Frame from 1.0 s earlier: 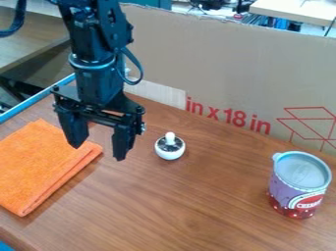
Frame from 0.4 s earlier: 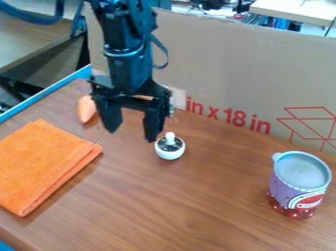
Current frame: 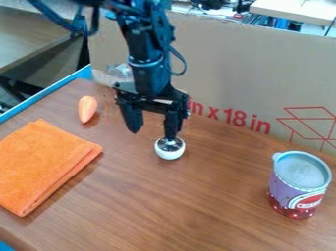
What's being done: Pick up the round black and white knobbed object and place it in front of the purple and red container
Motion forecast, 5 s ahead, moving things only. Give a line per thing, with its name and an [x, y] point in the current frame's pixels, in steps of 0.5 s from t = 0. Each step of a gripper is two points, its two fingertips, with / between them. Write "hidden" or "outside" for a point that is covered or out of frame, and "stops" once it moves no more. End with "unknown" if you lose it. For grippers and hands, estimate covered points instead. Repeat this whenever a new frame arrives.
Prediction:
round black and white knobbed object: [170, 147] [170, 147] [169, 147] [172, 152] [201, 166] [247, 220] [266, 246] [265, 244] stops
black robot gripper: [134, 132]/[170, 140] [143, 136]/[176, 143] [152, 141]/[177, 147] [165, 150]/[177, 152] [192, 164]/[207, 167] [236, 221]/[254, 230] [256, 246]/[275, 249] [255, 243]/[273, 249] [237, 225]/[258, 234] [194, 184]/[222, 193] [150, 142]/[186, 151]

